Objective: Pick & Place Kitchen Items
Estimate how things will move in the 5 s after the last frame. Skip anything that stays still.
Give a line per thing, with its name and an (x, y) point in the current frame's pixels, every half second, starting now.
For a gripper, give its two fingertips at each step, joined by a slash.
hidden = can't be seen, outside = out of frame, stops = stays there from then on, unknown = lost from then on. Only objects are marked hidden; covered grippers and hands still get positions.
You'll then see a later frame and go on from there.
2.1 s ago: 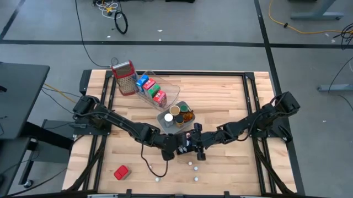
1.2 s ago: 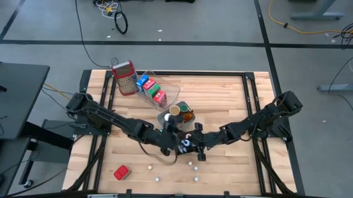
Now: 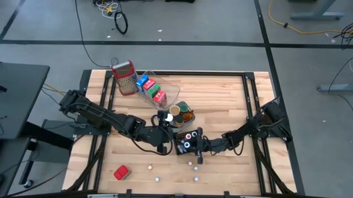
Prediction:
red bottle with white cap: (188, 137) (188, 137) (187, 137) (188, 138) (190, 138) (192, 139) (195, 139) (196, 139) (197, 138) (196, 138) (194, 137)
dark blue bottle with white cap: (194, 135) (192, 135) (192, 135) (195, 136) (197, 138) (199, 140) (202, 143) (203, 144) (204, 144) (203, 143) (201, 141)
robot's right gripper: (184, 148)/(184, 142) (183, 149)/(183, 142) (183, 150)/(183, 140) (195, 162)/(191, 151) (199, 172)/(195, 163) (196, 173)/(193, 167) (195, 172)/(193, 166) (198, 171)/(195, 165) (208, 151)/(206, 143) (207, 148)/(206, 141) (204, 140)/(204, 139)

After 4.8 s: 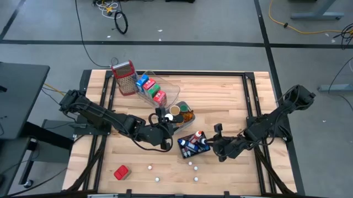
dark blue bottle with white cap: (202, 142) (199, 139) (199, 137) (199, 136) (199, 135) (198, 136) (197, 137) hidden hidden (197, 136) (197, 136)
robot's left gripper: (178, 122)/(179, 126) (178, 122)/(179, 126) (178, 122)/(179, 126) (178, 122)/(179, 126) (178, 122)/(179, 126) (178, 122)/(179, 126) (178, 122)/(179, 126) (178, 123)/(178, 127) (182, 143)/(181, 147) (183, 141)/(182, 145) (182, 140)/(181, 143)
robot's right gripper: (205, 143)/(205, 141) (200, 140)/(200, 135) (195, 127)/(196, 122) (196, 127)/(196, 122) (196, 127)/(196, 123) (192, 128)/(192, 124) (190, 130)/(190, 126) (188, 141)/(187, 135) (193, 147)/(191, 140) (196, 149)/(195, 143) (196, 149)/(194, 143)

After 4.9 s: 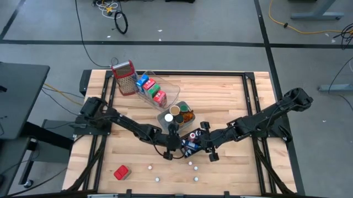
black mesh basket: (192, 144) (191, 144) (191, 144) (190, 144) (190, 144) (188, 145) (187, 145) (186, 145) stops
blue bottle with white cap: (190, 145) (189, 145) (188, 145) (188, 145) (187, 145) (186, 146) (185, 147) stops

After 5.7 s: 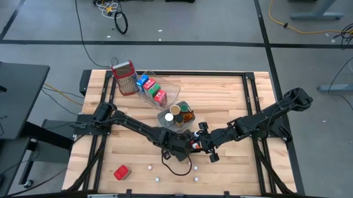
robot's left gripper: (187, 144)/(182, 147) (189, 143)/(183, 148) (186, 136)/(182, 144) (176, 128)/(175, 138) (171, 128)/(171, 137) (171, 130)/(171, 139) stops
robot's right gripper: (195, 150)/(193, 144) (195, 150)/(193, 144) (195, 150)/(193, 144) (199, 153)/(197, 147) (200, 152)/(198, 146) (197, 151)/(195, 146) (195, 144)/(194, 142) (194, 143)/(193, 141) (192, 142)/(192, 141) (191, 142)/(190, 141) (189, 141)/(188, 140)

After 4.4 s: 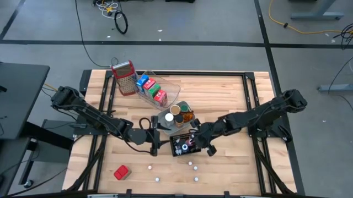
small white-capped vial: (196, 168) (196, 168) (196, 168) (196, 168) (196, 168) (196, 168) (195, 168) (195, 166) (194, 163) (191, 151) (190, 152)
robot's right gripper: (191, 143)/(191, 142) (189, 141)/(188, 140) (187, 140)/(186, 138) (185, 142)/(183, 137) (189, 160)/(185, 154) (196, 175)/(191, 169) (194, 174)/(191, 169) (192, 173)/(191, 171) (193, 166)/(192, 164) (193, 154)/(192, 151) (193, 154)/(191, 147)

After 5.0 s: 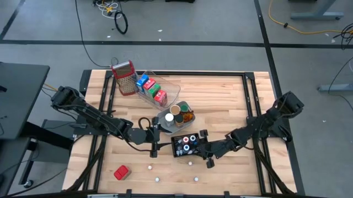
small white-capped vial: (150, 167) (150, 167) (150, 167) hidden hidden hidden hidden hidden (177, 145) stops
robot's left gripper: (172, 133)/(172, 143) (171, 141)/(170, 150) (157, 152)/(156, 161) (156, 160)/(154, 169) (154, 165)/(150, 173) (155, 163)/(151, 171) (158, 164)/(158, 166) (176, 144)/(175, 147) (178, 142)/(177, 147) stops
robot's right gripper: (193, 154)/(191, 147) (200, 179)/(195, 172) (197, 176)/(193, 169) (197, 175)/(193, 168) (197, 175)/(193, 168) (197, 175)/(193, 168) (197, 175)/(193, 168) (197, 175)/(193, 168) (197, 175)/(193, 168) (201, 182)/(196, 176) (197, 184)/(193, 179)

